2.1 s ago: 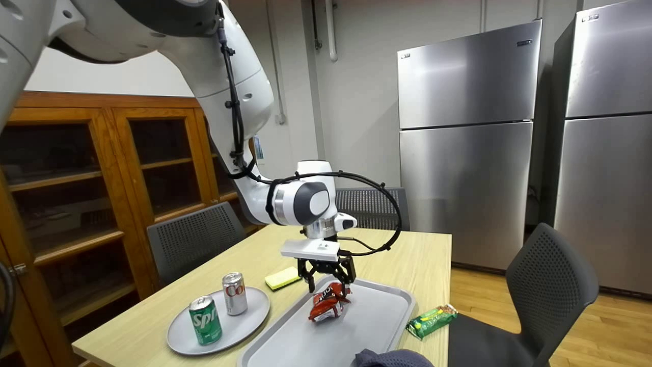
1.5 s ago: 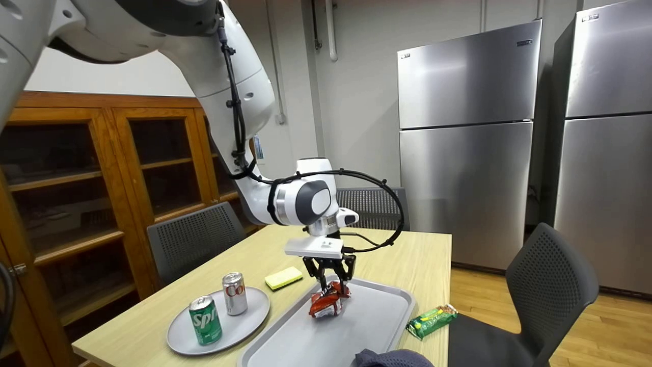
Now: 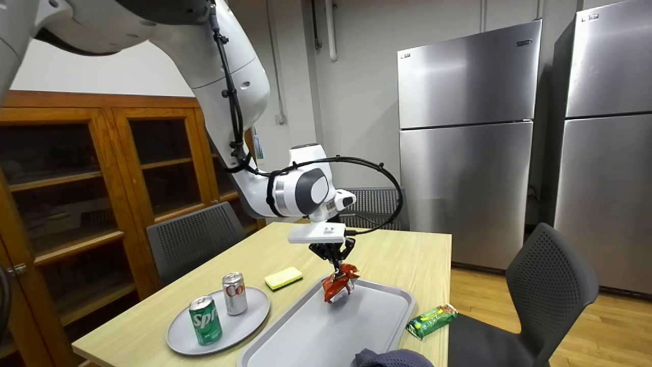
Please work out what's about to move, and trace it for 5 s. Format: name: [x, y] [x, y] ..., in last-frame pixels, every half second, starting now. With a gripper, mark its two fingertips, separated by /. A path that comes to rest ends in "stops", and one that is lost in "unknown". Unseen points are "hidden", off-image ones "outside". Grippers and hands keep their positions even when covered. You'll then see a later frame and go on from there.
red chip bag: [339, 282] [324, 270] [315, 266] [310, 268] [302, 274] [301, 277] stops
gripper: [340, 270]/[339, 270] [325, 256]/[324, 257] [315, 253]/[315, 253] [309, 255]/[309, 255] [302, 260]/[302, 260] [301, 266]/[298, 266] [305, 265]/[287, 266] [307, 253]/[280, 254] [295, 249]/[267, 252] stops

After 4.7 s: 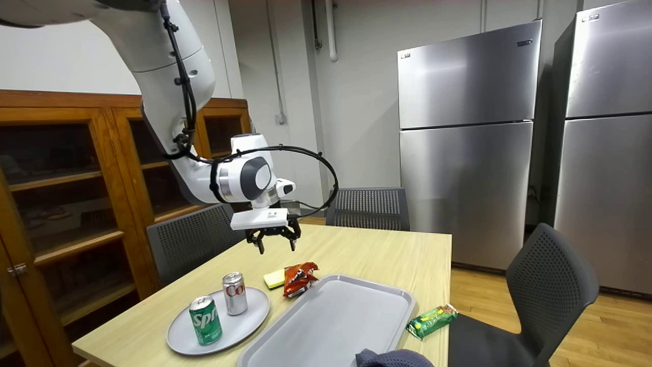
gripper: [293, 248]/[264, 252] [293, 248]/[264, 252] [290, 242]/[262, 245] [274, 243]/[246, 244] [257, 254]/[229, 254] [252, 264]/[223, 263] [250, 272]/[220, 271] [248, 278]/[217, 277] [248, 283]/[218, 283] [247, 282]/[217, 283] [247, 283]/[223, 284]

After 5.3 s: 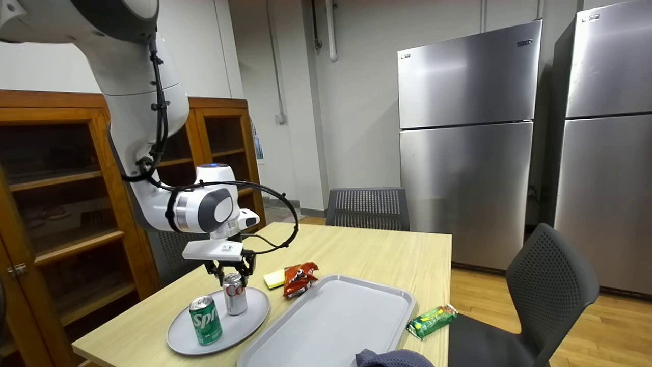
silver Diet Coke can: [234, 294] [236, 286] [243, 273] [265, 267] [294, 265] [304, 267] [310, 272] [330, 296] stops
gripper: [245, 284]/[225, 284] [246, 278]/[226, 278] [251, 262]/[232, 263] [274, 257]/[255, 257] [303, 255]/[284, 255] [315, 257]/[296, 256] [317, 259]/[298, 258] [343, 293]/[324, 290] [341, 290]/[321, 288] [339, 287]/[313, 284] [339, 276]/[310, 274]

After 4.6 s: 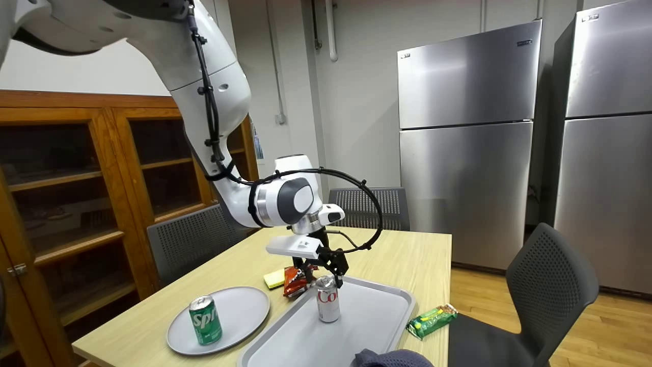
gripper: [340, 285]/[312, 283] [338, 272]/[310, 271] [322, 254]/[293, 254] [286, 250]/[256, 252] [272, 253]/[241, 255] [272, 253]/[242, 255] [272, 253]/[242, 256] [265, 257]/[235, 258] [247, 258]/[216, 258] [224, 262]/[191, 263] [219, 272]/[185, 274]

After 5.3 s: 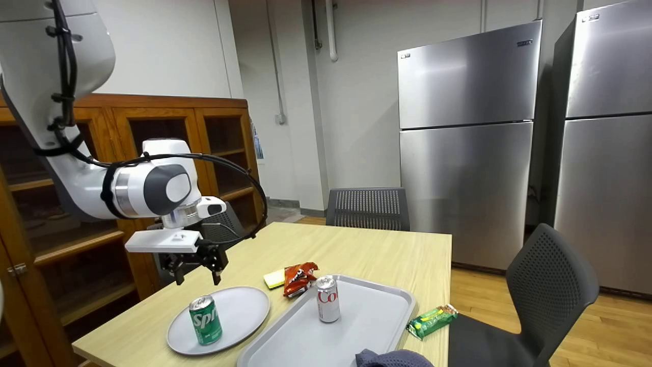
green Sprite can: [206, 320] [206, 320] [206, 320] [206, 320] [206, 320] [206, 320] [206, 320] [206, 320] [205, 319] [206, 308] [214, 290]
gripper: [218, 281]/[183, 282] [217, 294]/[182, 296] [222, 299]/[188, 301] [223, 303]/[190, 305] [224, 303]/[190, 306] [224, 304]/[191, 306] [223, 306]/[189, 309] [221, 308]/[191, 310] [218, 310]/[195, 312] [217, 297]/[195, 299] [225, 280]/[203, 282]

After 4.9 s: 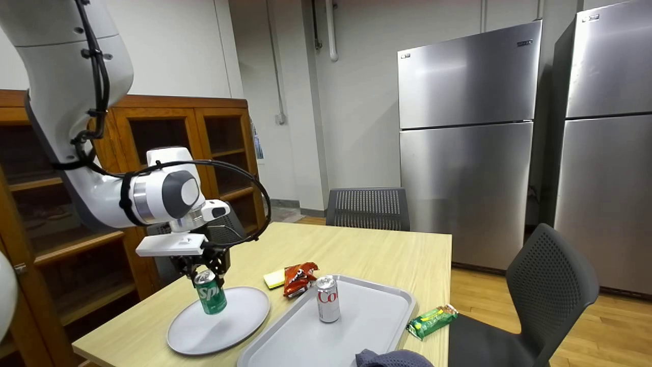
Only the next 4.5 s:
green Sprite can: [210, 293] [227, 282] [250, 279] [273, 279] [297, 285] [308, 299] [306, 316] [305, 327] [307, 334] [309, 340]
gripper: [221, 284]/[199, 285] [238, 273]/[216, 275] [260, 269]/[239, 269] [282, 271]/[261, 270] [307, 279]/[286, 276] [318, 292]/[297, 287] [314, 314]/[295, 304] [314, 325]/[296, 313] [317, 331]/[298, 319] [319, 338]/[300, 326]

